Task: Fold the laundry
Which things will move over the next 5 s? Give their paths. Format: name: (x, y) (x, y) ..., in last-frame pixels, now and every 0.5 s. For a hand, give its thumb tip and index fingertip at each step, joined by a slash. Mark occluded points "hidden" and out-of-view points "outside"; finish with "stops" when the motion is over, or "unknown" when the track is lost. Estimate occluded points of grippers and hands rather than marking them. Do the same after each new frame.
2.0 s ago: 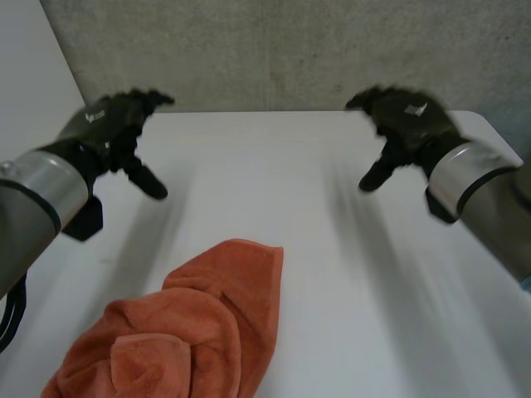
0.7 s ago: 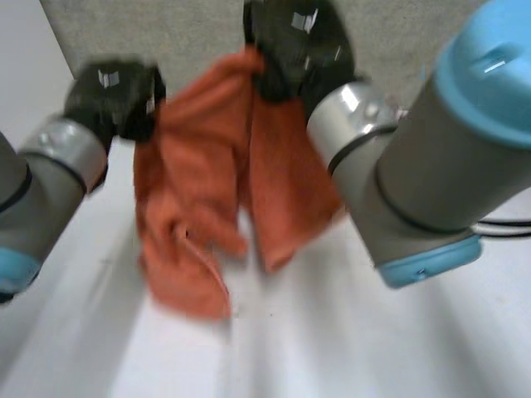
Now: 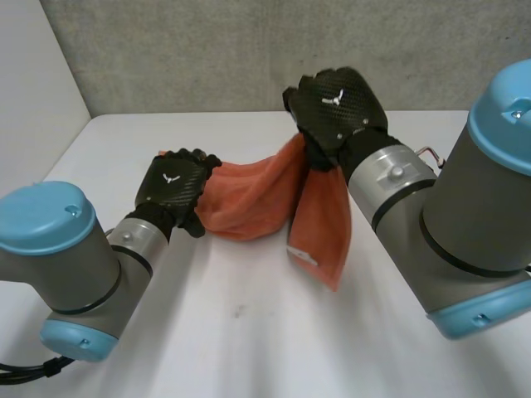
orange towel: (270, 203) (264, 240) (288, 234) (311, 187) (324, 188) (323, 217) (316, 223) (300, 230) (284, 238) (278, 243) (278, 245)
left robot hand: (199, 233)/(219, 163) (236, 228)/(267, 168) (228, 200)/(246, 167) (187, 170)/(200, 123) (204, 271)/(220, 196) (222, 269)/(232, 209) (232, 260)/(244, 211) (214, 239)/(226, 185) (196, 218)/(209, 160) (211, 239)/(228, 171) (227, 269)/(242, 211)
right robot hand: (314, 158)/(295, 124) (300, 236)/(278, 203) (330, 167)/(307, 137) (367, 95)/(352, 68) (380, 96)/(368, 69) (375, 131)/(365, 106) (375, 138)/(366, 108) (369, 147)/(359, 103) (363, 155)/(352, 97) (368, 205)/(353, 138) (361, 281)/(342, 206)

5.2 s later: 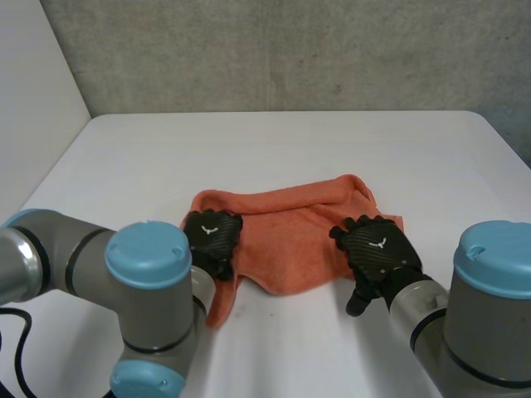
orange towel: (278, 245) (275, 239) (267, 235) (269, 241) (270, 245) (271, 242) (273, 228) (266, 213) (254, 210) (241, 208) (246, 190)
left robot hand: (228, 276)/(239, 228) (180, 254)/(187, 228) (162, 214)/(169, 192) (180, 257)/(194, 217) (201, 296)/(220, 238) (203, 282)/(217, 236) (193, 213)/(200, 191) (194, 154)/(204, 130) (200, 136)/(215, 105) (207, 119)/(226, 80) (160, 106)/(178, 70)
right robot hand: (353, 310)/(334, 233) (305, 305)/(290, 231) (280, 274)/(273, 249) (327, 244)/(317, 219) (355, 227)/(344, 203) (360, 241)/(348, 216) (362, 210)/(350, 185) (343, 165)/(336, 134) (322, 186)/(321, 139) (301, 207)/(306, 145) (355, 158)/(357, 106)

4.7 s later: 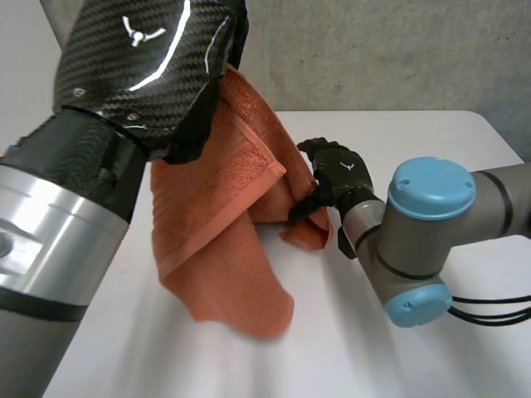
orange towel: (236, 207) (252, 179) (319, 226) (270, 37) (280, 134) (287, 195) (288, 198) (288, 191) (290, 204) (288, 195) (266, 42)
left robot hand: (209, 112)/(231, 70) (127, 101)/(143, 70) (154, 191)/(164, 170) outside outside (149, 214)/(159, 192) (153, 226)/(161, 204) (136, 224)/(142, 202) (110, 227)/(123, 204) (112, 257)/(134, 230) outside
right robot hand: (293, 216)/(300, 147) (396, 119)/(395, 80) (444, 176)/(417, 146) outside outside (411, 243)/(408, 211) (437, 241)/(436, 224) (457, 222)/(456, 206) (476, 232)/(465, 211) (496, 265)/(466, 236) outside

